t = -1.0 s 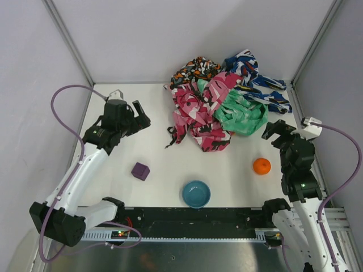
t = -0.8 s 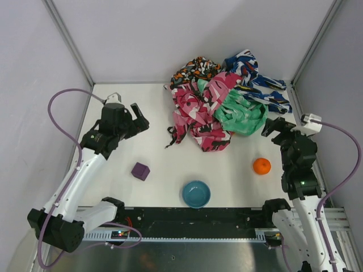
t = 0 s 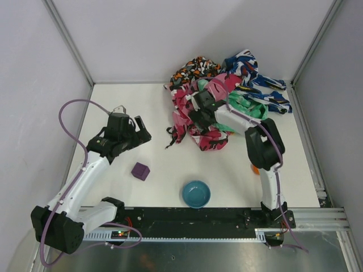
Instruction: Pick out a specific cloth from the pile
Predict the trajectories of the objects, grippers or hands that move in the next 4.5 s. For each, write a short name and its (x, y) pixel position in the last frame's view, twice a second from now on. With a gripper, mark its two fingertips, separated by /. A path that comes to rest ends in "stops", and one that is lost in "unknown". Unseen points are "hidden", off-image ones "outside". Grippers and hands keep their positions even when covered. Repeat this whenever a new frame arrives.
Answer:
yellow cloth: (225, 130) (215, 130) (205, 128) (205, 128) (205, 128) (211, 111) (196, 61) (119, 63) (120, 116) (121, 129)
pink camouflage cloth: (201, 112) (190, 104) (213, 81) (214, 84) (214, 84) (212, 92) (214, 92) (209, 100) stops
green cloth: (239, 110) (231, 117) (238, 107) (239, 112) (239, 115) (240, 116) (243, 114) (245, 112) (250, 110) (252, 110)
orange and black patterned cloth: (196, 74) (184, 80) (187, 82) (187, 81) (187, 81) (186, 82) (187, 101) (190, 104) stops
blue and white patterned cloth: (258, 83) (259, 85) (265, 105) (267, 107) stops
light pink shark-print cloth: hidden hidden hidden hidden hidden (196, 124) (228, 144) (229, 150) stops
left gripper: (138, 117)/(150, 138) (138, 114)/(151, 135) (161, 103)/(169, 135) (189, 107)/(188, 125) (210, 114)/(203, 126) (214, 94)/(206, 103) (170, 43)/(165, 59) (118, 50)/(115, 61) (120, 99)/(117, 107) (124, 90)/(134, 109)
right gripper: (192, 117)/(201, 130) (196, 89)/(202, 101) (249, 59)/(247, 71) (250, 73)/(247, 84) (248, 81)/(245, 91) (246, 84)/(244, 94) (246, 84)/(244, 94) (245, 80)/(242, 92) (251, 69)/(247, 87) (267, 70)/(259, 91)

